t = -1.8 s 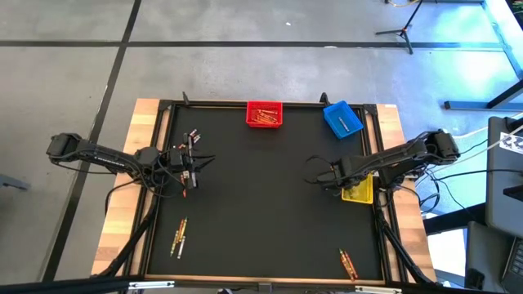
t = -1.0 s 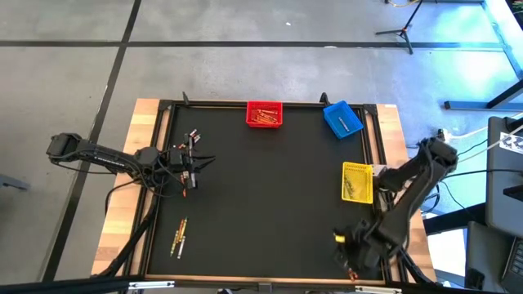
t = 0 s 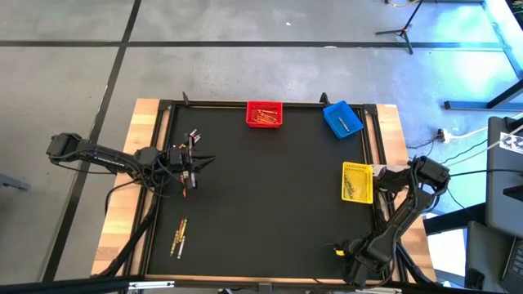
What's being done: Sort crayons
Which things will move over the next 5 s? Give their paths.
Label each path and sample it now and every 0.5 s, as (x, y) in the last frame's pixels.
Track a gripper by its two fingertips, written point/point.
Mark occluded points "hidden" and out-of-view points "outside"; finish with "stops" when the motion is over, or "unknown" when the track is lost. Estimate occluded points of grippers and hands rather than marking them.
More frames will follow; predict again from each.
red crayon: hidden hidden hidden hidden hidden hidden hidden (269, 195) (266, 187) (265, 187) (261, 185)
left gripper: (216, 156)/(216, 159) (216, 156)/(216, 159) (216, 155)/(215, 159) (216, 155)/(215, 158) (215, 155)/(215, 158) (215, 155)/(215, 159) (217, 157)/(217, 161) (221, 162)/(221, 169) (232, 171)/(232, 179) (239, 178)/(239, 187) (245, 178)/(245, 185)
right gripper: (347, 263)/(353, 259) (346, 264)/(352, 261) (347, 264)/(352, 261) (348, 265)/(351, 263) (345, 263)/(347, 261) (334, 254)/(336, 252) (303, 230)/(304, 227) (271, 202)/(272, 199) (260, 188)/(260, 185) stops

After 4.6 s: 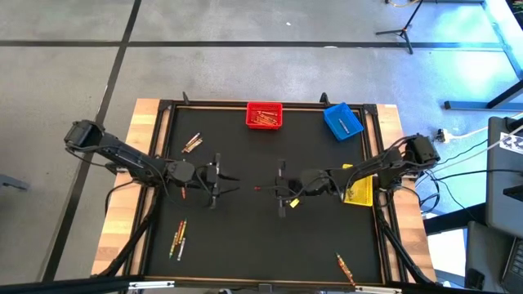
red crayon: (266, 188) (260, 184) (254, 180) (248, 157) (245, 127) hidden hidden (261, 118) stops
left gripper: (240, 180)/(240, 188) (246, 178)/(246, 184) (252, 177)/(252, 181) (252, 156)/(252, 159) (252, 122)/(252, 124) (257, 114)/(258, 118) (257, 113)/(258, 120) (266, 144)/(265, 152) (270, 162)/(268, 171) (268, 165)/(266, 175) (267, 168)/(265, 178)
right gripper: (260, 189)/(260, 186) (262, 190)/(262, 184) (264, 190)/(265, 182) (273, 196)/(273, 188) (283, 205)/(283, 196) (283, 205)/(283, 196) (283, 205)/(283, 196) (282, 207)/(283, 198) (290, 222)/(290, 213) (316, 244)/(319, 236) (328, 255)/(333, 249)

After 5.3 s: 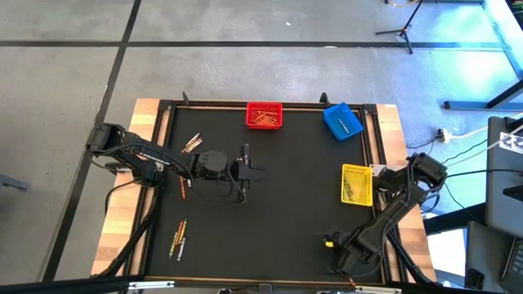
yellow crayon: hidden hidden hidden hidden hidden hidden hidden hidden (337, 211) (351, 188) hidden
right gripper: (335, 262)/(341, 257) (337, 263)/(343, 259) (338, 264)/(344, 260) (334, 260)/(339, 255) (330, 256)/(335, 252) (334, 260)/(340, 256) (338, 262)/(343, 259) (338, 252)/(340, 250) (335, 212)/(338, 210) (350, 187)/(353, 185) (352, 185)/(356, 183)

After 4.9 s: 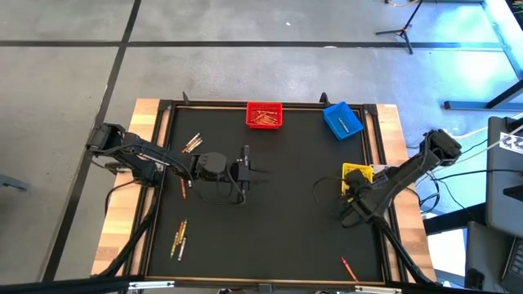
left gripper: (270, 171)/(268, 181) (270, 171)/(268, 181) (270, 171)/(268, 181) (270, 171)/(268, 181) (270, 171)/(268, 181) (270, 171)/(268, 181) (270, 171)/(268, 181) (269, 172)/(268, 182) (263, 171)/(261, 180) (252, 171)/(251, 180) (243, 174)/(242, 182)
right gripper: (354, 180)/(357, 179) (346, 205)/(351, 202) (339, 230)/(345, 225) (341, 257)/(348, 252) (344, 267)/(350, 263) (345, 268)/(350, 265) (345, 267)/(348, 265) (326, 258)/(328, 256) (298, 224)/(300, 221) (280, 171)/(281, 169) (270, 125)/(271, 122)

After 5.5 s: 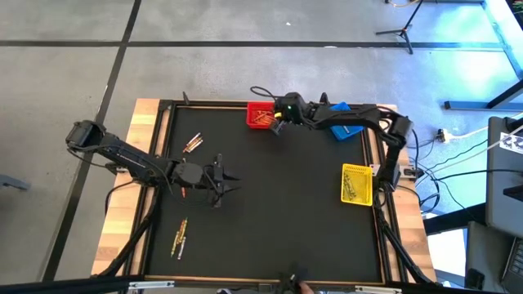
blue crayon: (193, 139) (193, 139) (193, 139) (193, 139) (193, 139) (193, 139) (193, 139) (193, 139) (193, 139) (194, 138) (209, 142)
left gripper: (241, 180)/(240, 188) (242, 175)/(242, 183) (237, 159)/(237, 168) (228, 141)/(229, 150) (211, 129)/(215, 135) (197, 131)/(203, 136) (194, 133)/(200, 137) (194, 133)/(199, 137) (194, 134)/(198, 137) (196, 133)/(198, 135) (213, 137)/(214, 140)
right gripper: (269, 119)/(270, 117) (267, 121)/(269, 115) (275, 140)/(276, 131) (284, 161)/(284, 152) (289, 173)/(289, 164) stops

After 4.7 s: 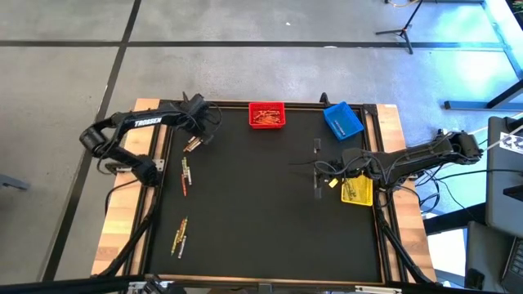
blue crayon: (195, 137) (219, 145) (241, 156) (253, 175) (254, 175) (258, 176) (278, 165) hidden hidden hidden hidden
left gripper: (197, 132)/(199, 135) (223, 140)/(224, 143) (247, 151)/(247, 154) (258, 172)/(258, 176) (258, 173)/(258, 177) (258, 172)/(257, 179) (255, 162)/(257, 172) (254, 155)/(257, 165) stops
right gripper: (290, 172)/(290, 164) (288, 171)/(288, 163) (284, 172)/(284, 163) (271, 176)/(272, 167) (257, 178)/(258, 171) (254, 179)/(254, 174) (274, 166)/(275, 163) (298, 150)/(299, 147) (317, 136)/(318, 134) (336, 123)/(337, 120) (333, 126)/(337, 119)

